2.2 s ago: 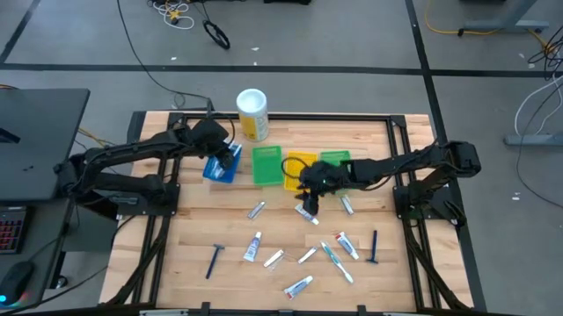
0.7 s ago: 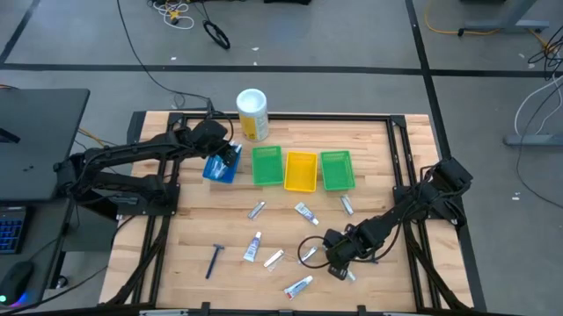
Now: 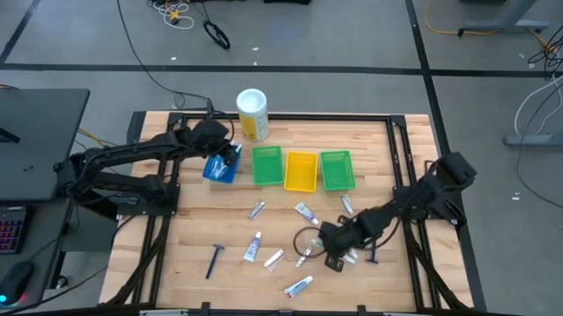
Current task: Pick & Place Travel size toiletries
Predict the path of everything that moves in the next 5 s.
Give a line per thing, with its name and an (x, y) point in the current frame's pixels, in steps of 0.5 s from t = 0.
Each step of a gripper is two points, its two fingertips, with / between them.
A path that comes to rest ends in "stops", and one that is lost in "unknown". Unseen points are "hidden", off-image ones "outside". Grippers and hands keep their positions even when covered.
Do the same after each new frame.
light blue and white toothbrush: (334, 250) (302, 200) (282, 179) (275, 172) (271, 170) (270, 168) (269, 167) (269, 166) (269, 164) (252, 154) (226, 159)
robot's left gripper: (231, 142)/(236, 147) (240, 141)/(245, 148) (260, 150)/(261, 158) (262, 165)/(261, 173) (270, 167)/(270, 179) (274, 164)/(273, 176) (274, 163)/(273, 171) (274, 166)/(274, 169) (273, 166)/(273, 168) (253, 151)/(254, 154) (222, 158)/(224, 160)
robot's right gripper: (328, 250)/(329, 248) (298, 199)/(298, 197) (279, 174)/(280, 172) (272, 168)/(272, 166) (270, 167)/(270, 165) (269, 165)/(269, 163) (268, 166)/(268, 164) (268, 164)/(269, 162) (269, 165)/(271, 159) (279, 166)/(283, 157) (282, 163)/(286, 154)

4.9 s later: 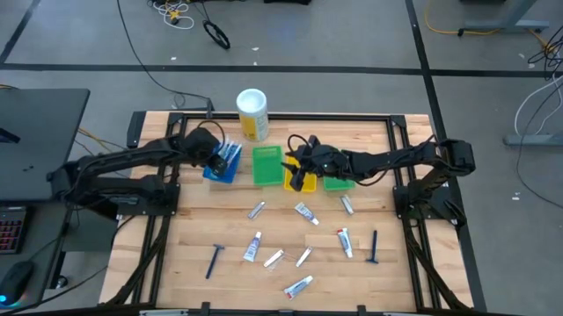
robot's left gripper: (221, 158)/(223, 160) (224, 156)/(229, 159) (234, 153)/(238, 157) (231, 153)/(237, 160) (234, 157)/(237, 161) (236, 154)/(236, 154) (231, 157)/(232, 158) (223, 155)/(228, 159) (247, 167)/(251, 172) (249, 188)/(252, 194) (250, 188)/(252, 195)

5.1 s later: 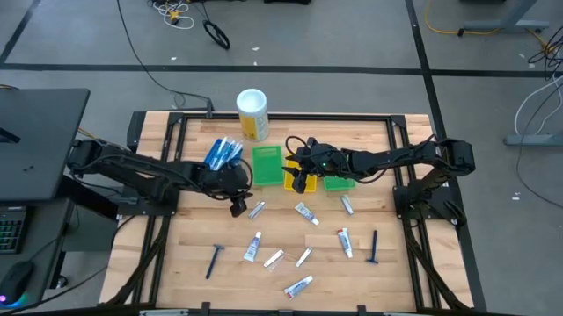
silver nail clipper: (256, 210) (256, 210) (256, 210) (256, 210) (257, 206) (259, 199) (263, 167) (264, 161) stops
robot's left gripper: (250, 188)/(253, 195) (251, 194)/(255, 204) (255, 199)/(259, 209) (253, 205)/(258, 214) (255, 207)/(256, 210) (258, 200)/(259, 203) (265, 161)/(266, 163) (265, 161)/(266, 164) (263, 157)/(265, 163) (271, 150)/(273, 158) (244, 148)/(248, 156)
robot's right gripper: (283, 168)/(286, 159) (283, 168)/(286, 159) (283, 169)/(287, 159) (283, 169)/(287, 159) (283, 169)/(287, 159) (287, 171)/(290, 162) (296, 176)/(299, 166) (297, 176)/(299, 166) (296, 179)/(297, 170) (294, 179)/(296, 169) (292, 193)/(292, 183)

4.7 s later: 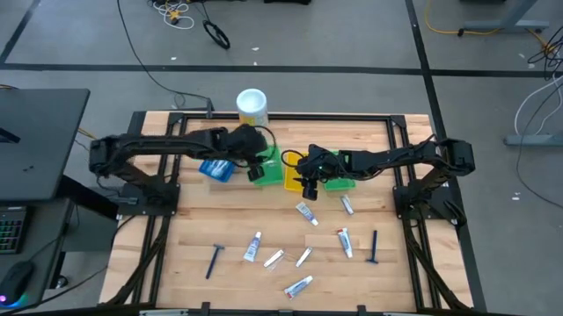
nail clipper in clear wrapper: (274, 259) (274, 259) (274, 259) (273, 257) (271, 253) (269, 238) (269, 189) (268, 175) (267, 165) (267, 172) (267, 172)
robot's left gripper: (264, 149)/(266, 157) (234, 155)/(238, 162) (237, 158)/(240, 165) (241, 168)/(244, 175) (240, 168)/(243, 176) (239, 164)/(242, 172) (240, 160)/(243, 168) (240, 146)/(243, 154) stops
robot's right gripper: (294, 179)/(295, 170) (288, 216)/(286, 206) (280, 259)/(276, 249) (278, 259)/(274, 249) (276, 254)/(275, 250) (272, 240)/(271, 236) (274, 184)/(274, 180) (272, 166)/(272, 163) (271, 167)/(271, 163) (268, 167)/(268, 157) (291, 209)/(288, 199)

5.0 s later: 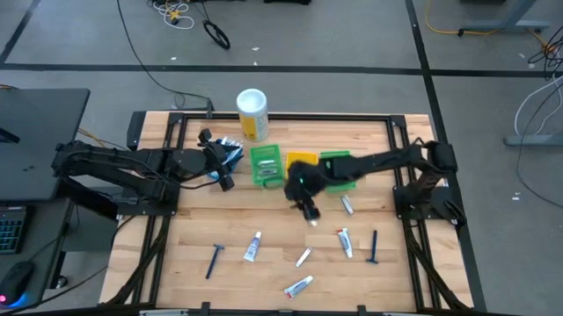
slim silver nail clipper: (304, 256) (304, 256) (304, 256) (304, 256) hidden hidden (283, 198) (280, 193) (279, 189) (278, 185) (272, 177)
robot's left gripper: (239, 147)/(243, 155) (239, 147)/(243, 155) (239, 147)/(243, 155) (241, 150)/(244, 157) (241, 150)/(244, 158) (244, 157)/(247, 165) (262, 176)/(264, 185) (275, 186)/(275, 198) (276, 189)/(276, 194) (276, 187)/(276, 189) (268, 173)/(268, 174)
robot's right gripper: (291, 209)/(288, 199) (309, 247)/(303, 238) (310, 264)/(304, 254) (310, 261)/(304, 252) (309, 251)/(306, 246) (292, 228)/(291, 225) (283, 199)/(283, 196) (281, 194)/(281, 192) (279, 191)/(278, 189) (279, 191)/(279, 187) (280, 183)/(281, 174)

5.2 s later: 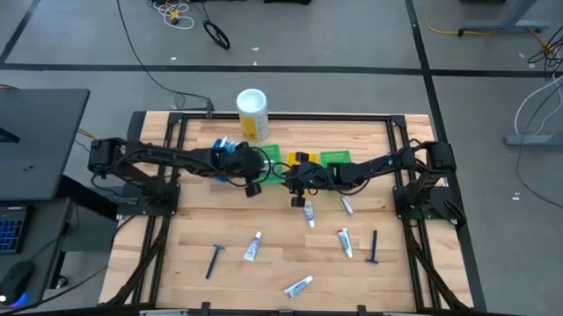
silver nail clipper: (347, 205) (347, 205) (347, 205) hidden hidden hidden hidden (286, 184) (283, 180) (279, 174) (275, 168)
robot's left gripper: (263, 168)/(264, 170) (266, 173)/(267, 176) (267, 166)/(269, 172) (267, 166)/(269, 172) (267, 166)/(269, 172) (267, 165)/(268, 171) (269, 164)/(271, 170) (265, 158)/(267, 164) (266, 166)/(268, 170) (270, 165)/(272, 169) (275, 163)/(276, 165)
robot's right gripper: (281, 183)/(282, 175) (292, 190)/(294, 183) (311, 190)/(314, 181) (343, 202)/(353, 194) (344, 216)/(354, 210) (351, 212)/(354, 210) (335, 212)/(337, 210) (302, 190)/(303, 187) (286, 173)/(287, 170) (284, 170)/(285, 167) (283, 169)/(284, 166)

